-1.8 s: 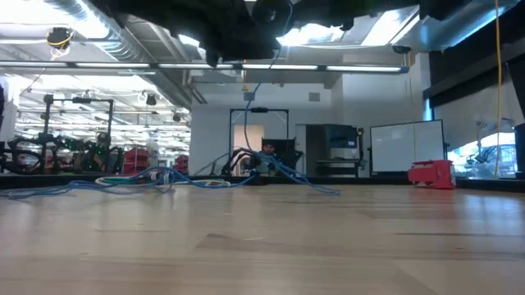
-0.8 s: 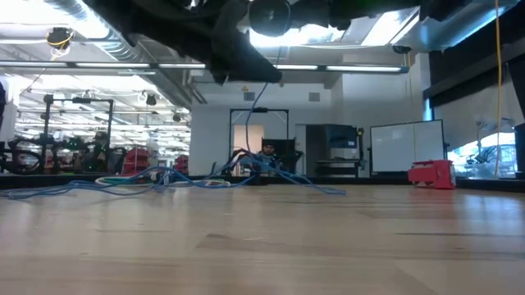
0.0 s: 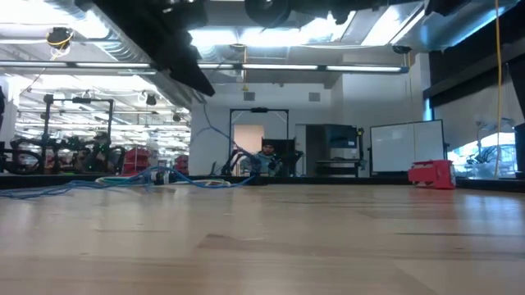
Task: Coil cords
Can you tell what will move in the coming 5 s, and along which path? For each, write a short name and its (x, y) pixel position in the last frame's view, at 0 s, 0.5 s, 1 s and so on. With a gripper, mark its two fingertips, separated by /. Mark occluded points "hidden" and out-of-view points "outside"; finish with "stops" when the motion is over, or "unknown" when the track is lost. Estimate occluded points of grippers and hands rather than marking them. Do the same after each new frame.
blue cord: (201, 146) (196, 138) (217, 166) (217, 169) (216, 168) (213, 167) (210, 162) (205, 152) (201, 143) (207, 161) (208, 174)
black spool: (267, 7) (267, 7) (267, 7) (267, 7) (267, 7) (266, 9) (262, 20) (252, 46) (243, 72) (243, 68) (244, 68)
robot's left gripper: (214, 92)/(214, 92) (200, 75)/(200, 75) (229, 47)/(230, 39) (283, 66)/(285, 58) (285, 69)/(286, 66) (277, 86)/(277, 86) (232, 64)/(232, 64) (217, 30)/(217, 30) (251, 39)/(251, 38) (252, 45)/(252, 44) (215, 99)/(217, 97)
robot's right gripper: (281, 4)/(281, 4) (281, 5)/(281, 6) (281, 4)/(281, 5) (281, 5)/(281, 5) (281, 4)/(281, 5) (280, 3)/(281, 3) (279, 11)/(280, 11) (268, 49)/(268, 49) (256, 67)/(257, 67) stops

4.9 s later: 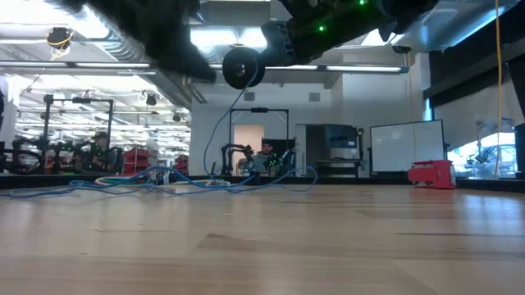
blue cord: (208, 174) (208, 174) (208, 174) (204, 167) (211, 160) (221, 152) (222, 144) (210, 132) (199, 116) (185, 108) (194, 161)
black spool: (244, 67) (244, 69) (243, 67) (239, 45) (237, 52) (237, 67) (236, 59) (235, 21) (238, 0) hidden hidden
robot's left gripper: (216, 82)/(217, 79) (219, 122)/(221, 122) (224, 127)/(224, 127) (214, 129)/(214, 129) (199, 61)/(199, 61) (241, 40)/(241, 40) (259, 60)/(259, 60) (259, 58)/(260, 58) (259, 61)/(259, 61) (257, 70)/(257, 70) (226, 127)/(226, 127)
robot's right gripper: (257, 65)/(258, 64) (258, 65)/(258, 65) (256, 63)/(257, 63) (249, 34)/(249, 34) (258, 66)/(259, 66) (253, 78)/(254, 78) (252, 62)/(252, 62) (248, 20)/(249, 21) outside outside outside

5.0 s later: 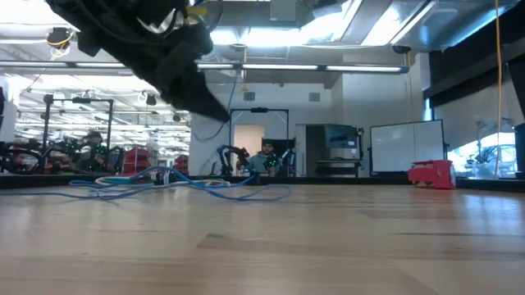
blue cord: (194, 161) (187, 166) (184, 172) (176, 162) (168, 156) (163, 157) (164, 159) (165, 159) (173, 161) (174, 164) (169, 166)
robot's left gripper: (226, 127)/(226, 127) (181, 164)/(181, 164) (183, 165)/(183, 165) (217, 88)/(218, 82) (260, 16)/(261, 5) (278, 19)/(279, 7) (280, 25)/(278, 10) (281, 30)/(279, 15) (282, 44)/(281, 40) (252, 87)/(252, 87) (223, 69)/(223, 69)
robot's right gripper: outside outside outside outside outside outside outside outside outside outside (287, 35)/(287, 35)

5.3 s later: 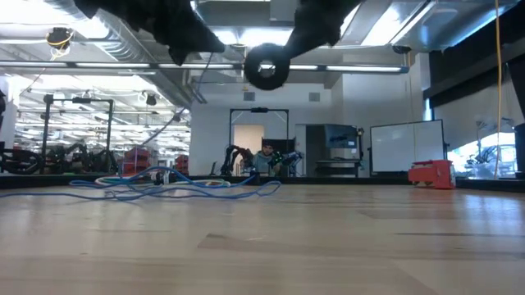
blue cord: (166, 168) (170, 169) (172, 165) (174, 163) (178, 159) (178, 159) (178, 157) (178, 157) (172, 159) (179, 145) (179, 145)
black spool: (267, 66) (241, 61) (237, 22) hidden hidden hidden hidden hidden hidden (264, 1) (251, 38)
robot's left gripper: (224, 47)/(224, 47) (257, 28)/(257, 27) (263, 52)/(263, 52) (264, 49)/(264, 48) (259, 63)/(259, 63) (259, 64)/(259, 61) (258, 45)/(258, 36) (267, 42)/(267, 35) (256, 58)/(256, 58) (219, 16)/(219, 16) outside
robot's right gripper: (279, 63)/(279, 63) (254, 61)/(255, 61) (251, 16)/(251, 16) outside outside outside outside outside outside outside (261, 36)/(261, 36)

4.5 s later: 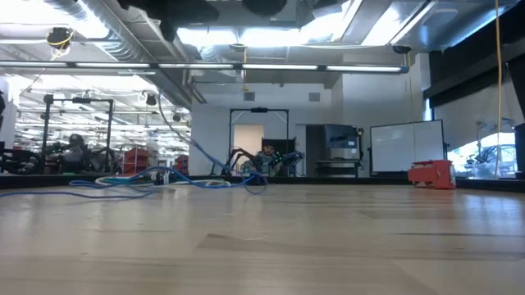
blue cord: (179, 145) (179, 145) (183, 150) (186, 145) (193, 138) (187, 137) (186, 139) (187, 141) stops
black spool: (264, 1) (251, 38) (236, 29) hidden hidden hidden hidden hidden (275, 0) stops
robot's left gripper: (219, 16)/(219, 16) outside (263, 16)/(263, 15) (262, 26)/(263, 25) (255, 47)/(255, 47) (229, 51)/(229, 51) (230, 60)/(230, 59) (194, 51)/(192, 45) (246, 36)/(246, 31) (255, 59)/(258, 57) (244, 65)/(247, 64)
robot's right gripper: outside (261, 36)/(261, 36) (248, 18)/(249, 19) outside outside outside outside outside outside stops

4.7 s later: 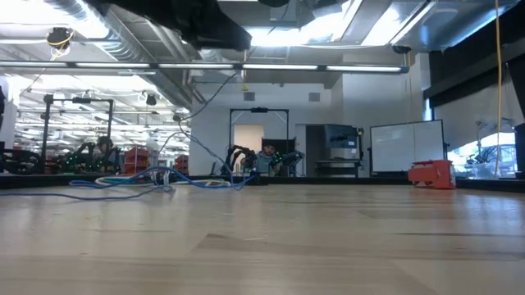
blue cord: (189, 143) (189, 143) (188, 142) (186, 139) (185, 137) (188, 138) (194, 132) (203, 129) (208, 132) stops
black spool: (274, 0) (274, 0) (265, 12) (254, 26) (243, 41) (236, 31) hidden hidden hidden hidden hidden
robot's left gripper: (249, 46)/(252, 43) (245, 73)/(248, 73) (246, 72)/(246, 72) (217, 23)/(217, 23) outside (252, 11)/(252, 11) (250, 19)/(250, 19) (247, 27)/(247, 26) (231, 8)/outside (262, 2)/outside outside
robot's right gripper: outside outside outside (277, 9)/(277, 9) (258, 35)/(258, 35) (248, 18)/(249, 18) outside outside outside stops

